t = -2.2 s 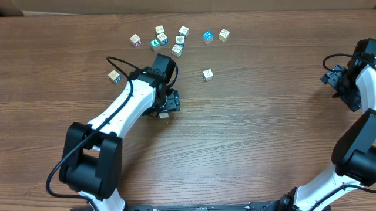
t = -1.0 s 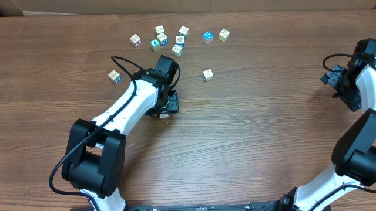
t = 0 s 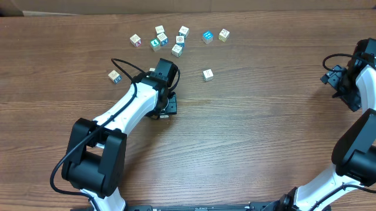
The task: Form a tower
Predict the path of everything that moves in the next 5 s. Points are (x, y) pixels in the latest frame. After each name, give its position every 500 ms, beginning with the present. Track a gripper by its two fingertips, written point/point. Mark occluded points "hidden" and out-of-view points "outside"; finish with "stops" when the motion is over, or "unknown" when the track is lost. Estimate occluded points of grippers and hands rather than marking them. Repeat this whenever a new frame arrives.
robot's left gripper: (156, 110)/(171, 110) (157, 111)/(170, 110) (160, 111)/(167, 110) (160, 111)/(166, 110) (157, 111)/(169, 110) (152, 111)/(175, 110) (150, 89)/(175, 88) (141, 57)/(163, 56) (145, 75)/(164, 76) (149, 72)/(162, 73) (149, 71)/(161, 72)

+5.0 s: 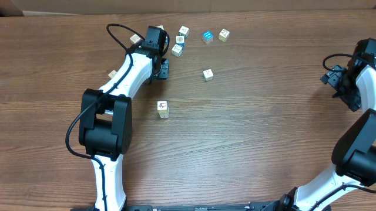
wooden block with blue side: hidden hidden hidden hidden hidden hidden hidden (153, 74) (157, 85) (161, 95) (162, 100)
robot's left gripper: (149, 71)/(161, 72) (146, 71)/(157, 71) (148, 70)/(158, 71) (149, 72)/(158, 73) (149, 71)/(157, 72) (151, 71)/(156, 72) (142, 67)/(147, 67) (146, 70)/(151, 69) (149, 81)/(154, 80) (157, 93)/(162, 92) (158, 98)/(163, 97)

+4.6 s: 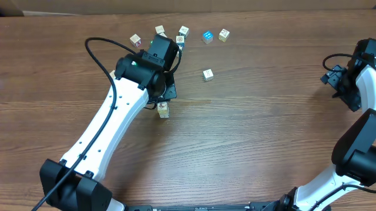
robot's left gripper: (157, 94)/(162, 94) (158, 99)/(163, 99) stops

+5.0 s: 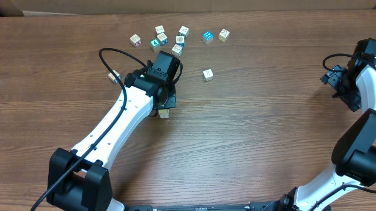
robot's left gripper: (158, 100)/(163, 100) (157, 100)/(164, 100) (157, 100)/(164, 100) (156, 101)/(165, 100) (157, 101)/(164, 100) (153, 102)/(167, 101) (146, 99)/(174, 98) (124, 72)/(154, 65) (98, 74)/(127, 63) stops

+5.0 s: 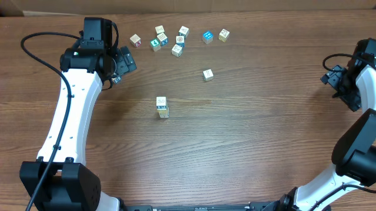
robot's right gripper: (329, 84)/(351, 104) (329, 84)/(351, 104) (329, 84)/(351, 103) (329, 84)/(351, 104) (329, 84)/(351, 103) (329, 84)/(351, 104) (329, 84)/(351, 103) (329, 84)/(351, 103) (329, 84)/(351, 104) (318, 71)/(342, 90) (291, 49)/(321, 65)

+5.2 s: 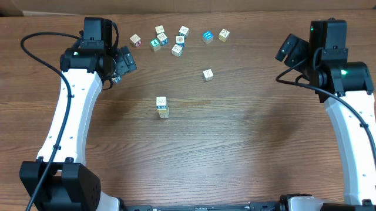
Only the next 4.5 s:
robot's right gripper: (285, 47)/(316, 62) (285, 50)/(315, 64) (284, 19)/(314, 35) (286, 14)/(317, 30) outside outside outside (300, 4)/(328, 17) (280, 79)/(305, 90) (282, 98)/(307, 107)

